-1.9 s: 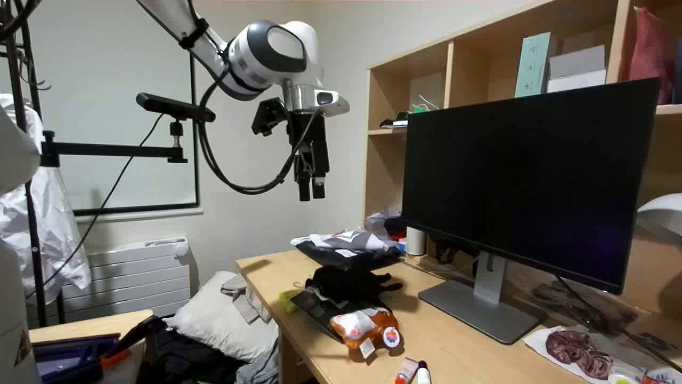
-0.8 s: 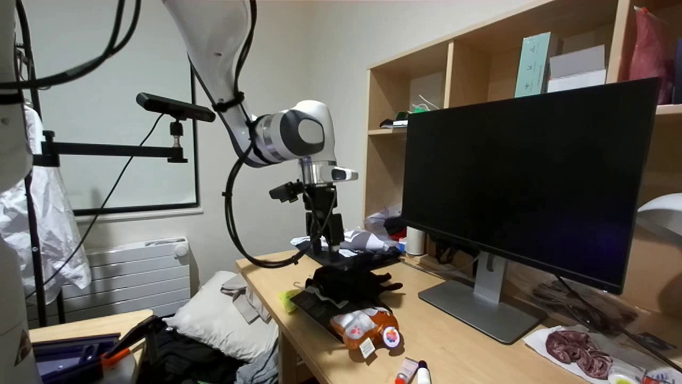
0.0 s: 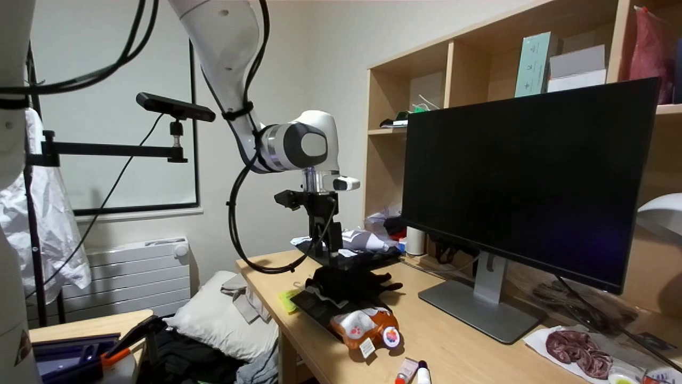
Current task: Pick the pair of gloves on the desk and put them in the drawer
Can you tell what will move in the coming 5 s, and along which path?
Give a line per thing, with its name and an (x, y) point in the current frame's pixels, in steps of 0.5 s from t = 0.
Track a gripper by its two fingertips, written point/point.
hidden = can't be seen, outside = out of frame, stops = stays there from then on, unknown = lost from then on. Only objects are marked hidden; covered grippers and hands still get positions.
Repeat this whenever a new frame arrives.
black gloves with packaging card: (343, 300) (343, 300) (345, 301) (348, 295) (352, 274) (357, 254) (365, 231) (371, 215) (381, 220) (366, 274) (358, 297)
gripper: (333, 266)/(320, 257) (347, 268)/(334, 257) (363, 286)/(350, 274) (366, 295)/(357, 286) (365, 286)/(362, 283) (363, 242)/(362, 241) (371, 205)/(370, 204) (381, 184)/(380, 184) (395, 174)/(393, 174) (395, 212)/(394, 212) (373, 246)/(372, 246)

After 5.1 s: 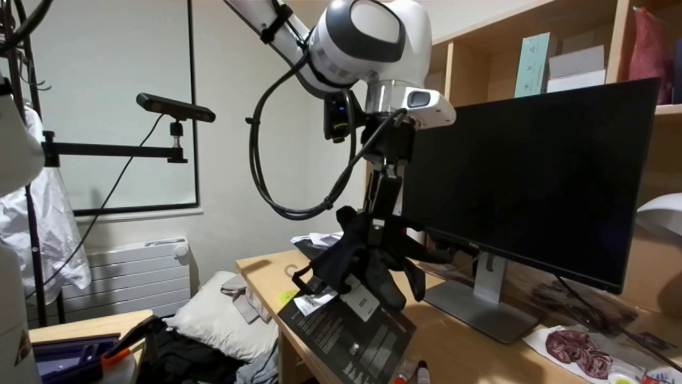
black gloves with packaging card: (358, 298) (374, 289) (456, 339) hidden hidden hidden hidden hidden hidden hidden hidden
gripper: (374, 246)/(373, 246) (398, 239)/(397, 238) (475, 270)/(473, 268) outside outside outside outside outside outside outside outside

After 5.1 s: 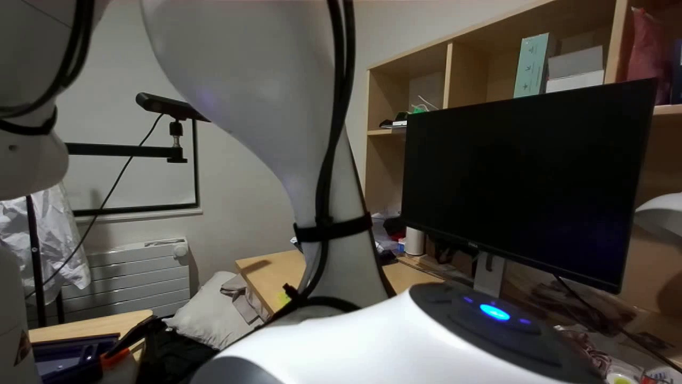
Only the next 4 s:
gripper: outside outside outside outside outside outside outside/(350, 371) (362, 381)/(342, 342) (349, 358)/(328, 327)

